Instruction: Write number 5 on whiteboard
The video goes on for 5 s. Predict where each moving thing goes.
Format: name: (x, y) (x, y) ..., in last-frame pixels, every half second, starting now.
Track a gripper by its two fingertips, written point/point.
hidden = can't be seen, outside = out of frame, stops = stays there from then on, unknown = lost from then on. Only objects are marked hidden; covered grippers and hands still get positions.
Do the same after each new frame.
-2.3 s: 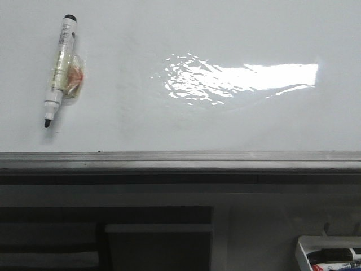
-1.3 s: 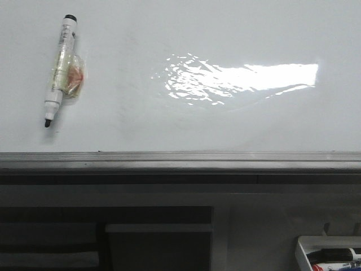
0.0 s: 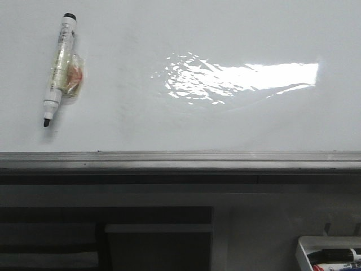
white marker with taped magnet: (64, 71) (64, 71) (64, 71) (64, 71) (63, 71) (62, 71) (62, 71) (92, 81) (128, 91) (145, 94) (146, 93)
left gripper: outside outside outside outside outside (97, 95)/(54, 58) (82, 90)/(53, 64) (94, 103)/(78, 86) (124, 121)/(110, 98) (139, 126)/(126, 96) (141, 124)/(127, 93)
right gripper: outside outside outside outside outside outside outside outside outside (191, 66)/(194, 36) (172, 72)/(179, 53)

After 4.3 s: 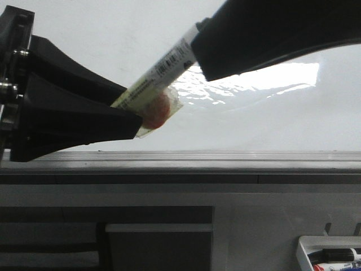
white marker with taped magnet: (144, 95) (145, 94) (146, 92) (149, 82) (160, 37) (168, 6) (166, 39) (164, 71) (156, 43) (168, 26) (184, 10)
left gripper: (139, 126)/(125, 97) (141, 125)/(126, 94) (142, 124)/(128, 91) (135, 113)/(119, 81) (89, 63)/(73, 41) (51, 22)/(35, 8) (41, 18)/(25, 5) (32, 13)/(15, 1) (29, 11)/(12, 0) stops
right gripper: (199, 63)/(200, 29) (180, 69)/(185, 46) (160, 76)/(170, 63) (144, 81)/(158, 76) outside outside outside (149, 85)/(169, 85) (141, 43)/(162, 45) (154, 25)/(174, 28) (173, 9)/(191, 12)

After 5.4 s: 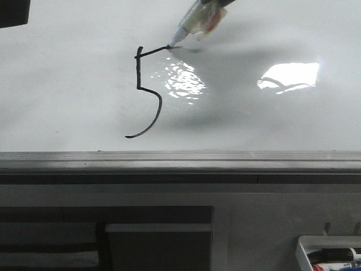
white marker with taped magnet: (210, 0) (168, 17) (157, 31) (158, 35) (93, 33) (66, 62) (66, 70) stops
left gripper: (29, 11)/(12, 0) (104, 59)/(82, 26) (142, 82)/(124, 50) (143, 87)/(125, 58) (96, 71)/(69, 32) (75, 93)/(61, 34) (83, 97)/(67, 36) (57, 57)/(24, 63) outside outside outside
right gripper: (203, 0)/(221, 2) (164, 8)/(187, 7) (146, 19)/(175, 19) (148, 21)/(178, 21) outside outside outside outside outside outside outside

